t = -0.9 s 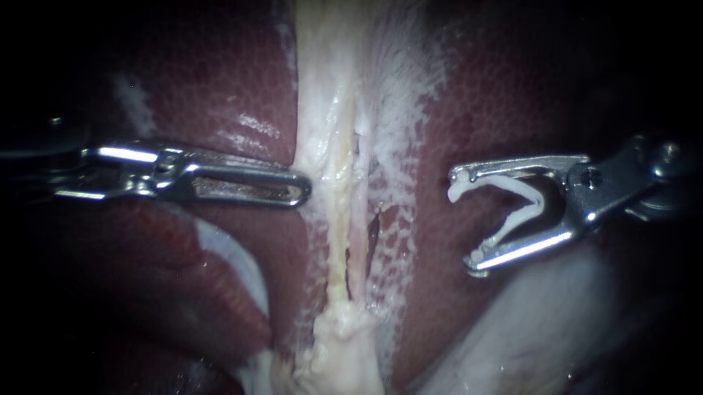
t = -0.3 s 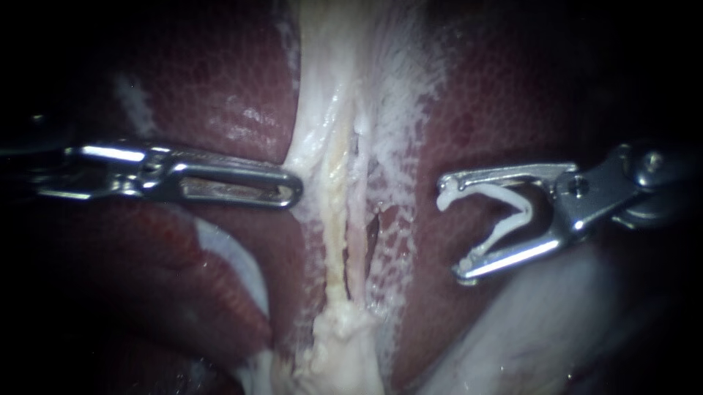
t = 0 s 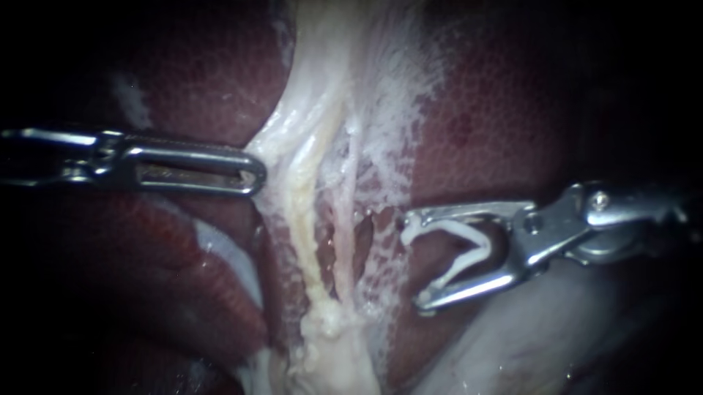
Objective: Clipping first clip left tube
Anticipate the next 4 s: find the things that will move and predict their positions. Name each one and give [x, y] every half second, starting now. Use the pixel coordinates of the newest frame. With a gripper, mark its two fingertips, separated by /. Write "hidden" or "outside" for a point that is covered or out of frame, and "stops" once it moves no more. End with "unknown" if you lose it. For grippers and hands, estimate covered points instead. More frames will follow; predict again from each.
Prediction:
white surgical clip: [447, 258] [387, 293] [353, 287] [338, 292] [320, 300] [307, 307] [300, 314] [297, 315] [296, 309]
left gripper: [266, 176]/[263, 170] [257, 180]/[254, 173] [257, 185]/[254, 178] [258, 187]/[254, 179] [259, 189]/[255, 181] [260, 190]/[257, 183] stops
right gripper: [403, 218]/[418, 309] [349, 258]/[356, 336] [316, 258]/[324, 332] [307, 263]/[308, 337] [294, 270]/[291, 343] [281, 278]/[279, 347] [271, 294]/[276, 354] [265, 305]/[274, 348] [264, 310]/[269, 331]

